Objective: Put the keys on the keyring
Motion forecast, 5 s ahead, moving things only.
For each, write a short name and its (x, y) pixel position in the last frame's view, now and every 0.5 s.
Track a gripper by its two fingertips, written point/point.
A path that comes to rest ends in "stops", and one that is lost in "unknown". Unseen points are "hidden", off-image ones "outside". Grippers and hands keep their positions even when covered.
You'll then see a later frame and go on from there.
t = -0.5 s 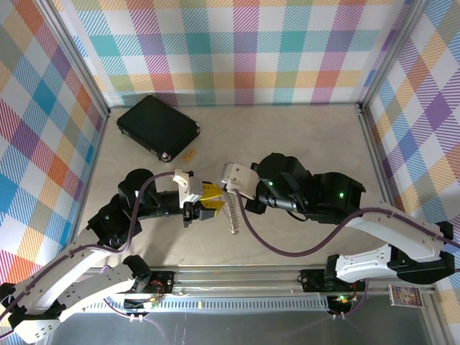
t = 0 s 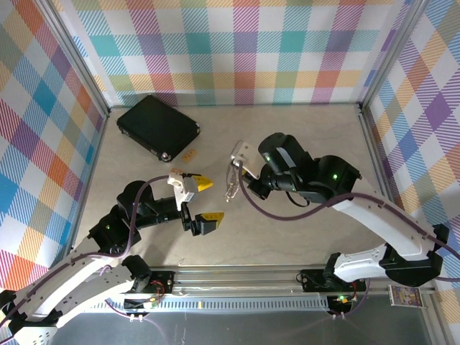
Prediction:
metal keyring plate with rings: (233, 178) (235, 167) (238, 155) (240, 148) (238, 156) (237, 165) (240, 177) (244, 188) (247, 194) (250, 196) (250, 196)
key with green tag: hidden hidden hidden hidden hidden (244, 165) (251, 187) (257, 207) (259, 218) (261, 222) (260, 223)
robot's left gripper: (213, 185)/(223, 213) (209, 183)/(224, 206) (204, 179)/(222, 197) (197, 172)/(216, 190) (194, 170)/(214, 187) (196, 170)/(216, 186) (198, 171)/(218, 187) (201, 171)/(221, 186) (204, 172)/(224, 187) (208, 171)/(228, 185) (205, 171)/(227, 184)
robot's right gripper: (243, 171)/(243, 171) (254, 157)/(255, 157) (252, 151)/(253, 151) (242, 140)/(243, 140) (240, 149)/(241, 149) (246, 163)/(247, 163) (253, 188)/(253, 188) (257, 208)/(258, 208) (261, 221)/(261, 221) (262, 224)/(264, 224) (264, 223)/(270, 223)

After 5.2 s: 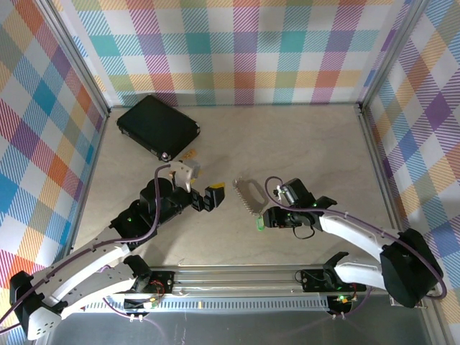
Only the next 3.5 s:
robot's left gripper: (201, 172)/(223, 184) (183, 173)/(209, 180) (161, 184)/(189, 186) (148, 183)/(177, 182) (137, 188)/(164, 185) (135, 185)/(162, 181) (138, 178)/(164, 174) (141, 174)/(167, 171)
robot's right gripper: (265, 221)/(276, 220) (270, 211)/(293, 208) (293, 188)/(320, 186) (307, 188)/(334, 188) (313, 187)/(340, 189) (310, 182)/(336, 183) (308, 171)/(334, 172) (307, 169)/(331, 170)

